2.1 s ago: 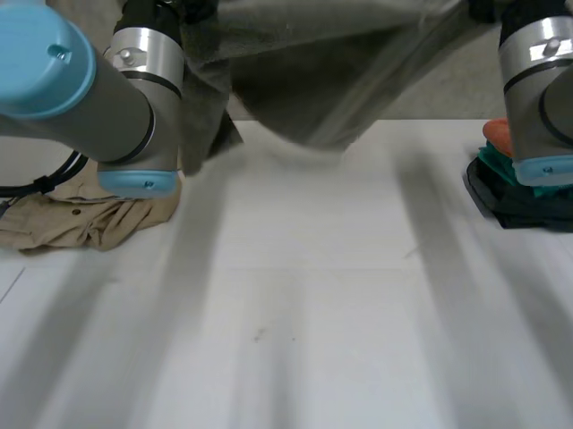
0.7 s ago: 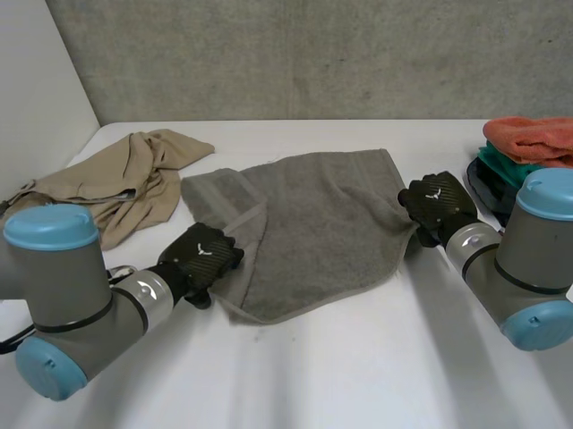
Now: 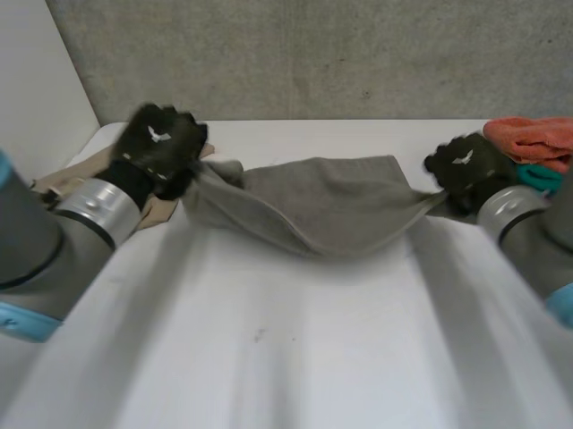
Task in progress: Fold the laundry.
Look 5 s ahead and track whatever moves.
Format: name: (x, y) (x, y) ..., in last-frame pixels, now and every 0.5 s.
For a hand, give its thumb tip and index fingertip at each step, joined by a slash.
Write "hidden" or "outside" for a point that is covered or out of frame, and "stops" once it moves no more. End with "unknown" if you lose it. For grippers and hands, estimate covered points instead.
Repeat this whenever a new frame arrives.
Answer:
grey towel: (315, 206) (358, 225) (349, 251) (340, 278) (334, 295) (338, 277) (340, 266) (339, 265) (376, 275) (331, 278) (308, 282)
left robot hand: (192, 174)/(204, 152) (145, 195)/(158, 175) (145, 258)/(161, 235) (145, 321)/(165, 295) (151, 354)/(175, 324) (181, 267)/(207, 225) (193, 226)/(222, 166) (196, 245)/(226, 176) (177, 236)/(205, 157) (175, 238)/(201, 154) (182, 236)/(208, 149)
right robot hand: (445, 195)/(431, 170) (534, 143)/(509, 114) (532, 206)/(507, 181) (530, 269)/(505, 248) (522, 310)/(498, 287) (492, 259)/(466, 218) (502, 267)/(471, 211) (523, 289)/(505, 260) (535, 224)/(519, 200) (302, 269)/(289, 244) (242, 300)/(225, 275)

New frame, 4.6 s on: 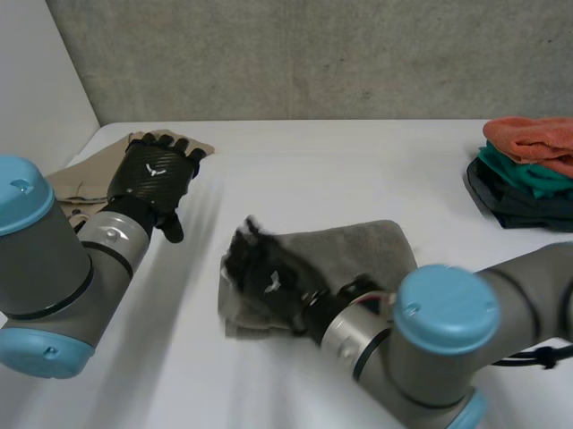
grey towel: (318, 278) (305, 282) (297, 286) (302, 288) (301, 287) (296, 285) (291, 283) (291, 275) (297, 259) (359, 225) (459, 178)
left robot hand: (176, 240)/(201, 155) (183, 235)/(209, 148) (207, 239)/(232, 149) (277, 280)/(291, 187) (257, 303)/(280, 217) (282, 283)/(322, 194) (307, 263)/(365, 170) (320, 249)/(389, 156) (315, 245)/(384, 154) (308, 233)/(376, 140) (299, 217)/(364, 118)
right robot hand: (244, 284)/(231, 259) (242, 304)/(224, 279) (259, 315)/(236, 279) (341, 296)/(310, 215) (354, 295)/(321, 224) (331, 300)/(304, 241) (309, 305)/(287, 258) (298, 298)/(281, 260) (304, 271)/(291, 239) (371, 231)/(360, 201) (478, 182)/(469, 152)

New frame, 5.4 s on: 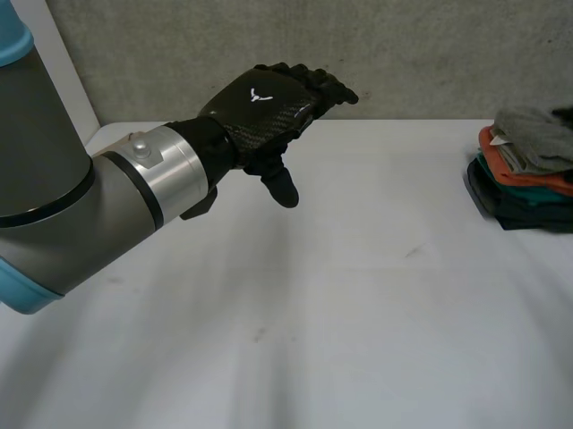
khaki shorts: (106, 191) (106, 191) (107, 190) (128, 178) (206, 165) (320, 254) (311, 243) (316, 216) (346, 253) (354, 264) (340, 253)
left robot hand: (292, 204)/(355, 100) (201, 144)/(227, 44) (127, 117)/(123, 35) (140, 184)/(142, 158) (222, 142)/(233, 103) (243, 227)/(268, 146) (249, 223)/(260, 188) (352, 210)/(369, 181) (331, 231)/(365, 144) (248, 320)/(270, 260) (260, 288)/(273, 261)
right robot hand: (564, 143)/(555, 113) (502, 142)/(479, 76) (445, 170)/(407, 80) (418, 283)/(370, 208) (426, 278)/(384, 201) (427, 286)/(398, 204) (388, 275)/(375, 237) (383, 151)/(368, 119) (452, 144)/(433, 73) (480, 305)/(449, 250) (441, 341)/(415, 275)

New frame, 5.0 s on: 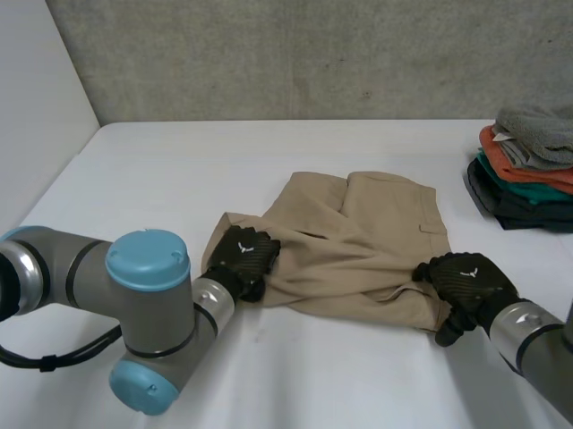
khaki shorts: (340, 253) (318, 195) (302, 166) (290, 84) (306, 242) (322, 291) (339, 225) (342, 234) (374, 245) (342, 250) (342, 258)
left robot hand: (260, 288)/(273, 261) (185, 156)/(192, 134) (174, 113)/(180, 94) (153, 69)/(166, 53) (196, 316)/(214, 288) (212, 359)/(233, 332) (247, 159)/(260, 125) (250, 177)/(279, 96) (233, 194)/(259, 106) (246, 198)/(269, 106) (309, 229)/(335, 150)
right robot hand: (441, 341)/(415, 275) (483, 161)/(466, 143) (445, 125)/(429, 102) (437, 74)/(424, 58) (410, 282)/(386, 262) (450, 324)/(421, 301) (449, 215)/(434, 185) (450, 258)/(426, 195) (469, 207)/(452, 177) (298, 259)/(279, 231) (396, 240)/(370, 164)

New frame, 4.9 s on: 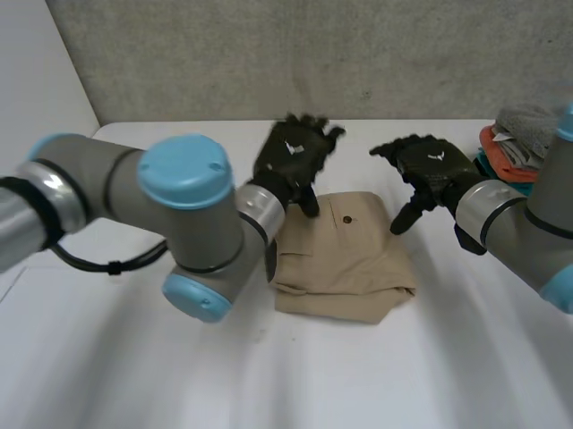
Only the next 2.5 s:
khaki shorts: (342, 257) (344, 262) (336, 258) (328, 254) (345, 165) (557, 61)
left robot hand: (313, 214)/(342, 131) (290, 292)/(307, 223) (322, 272)/(371, 191) (355, 252)/(435, 158) (342, 229)/(410, 125) (329, 203)/(406, 93)
right robot hand: (396, 231)/(372, 152) (396, 280)/(366, 214) (380, 285)/(360, 219) (364, 290)/(355, 223) (380, 174)/(372, 143) (524, 72)/(492, 64)

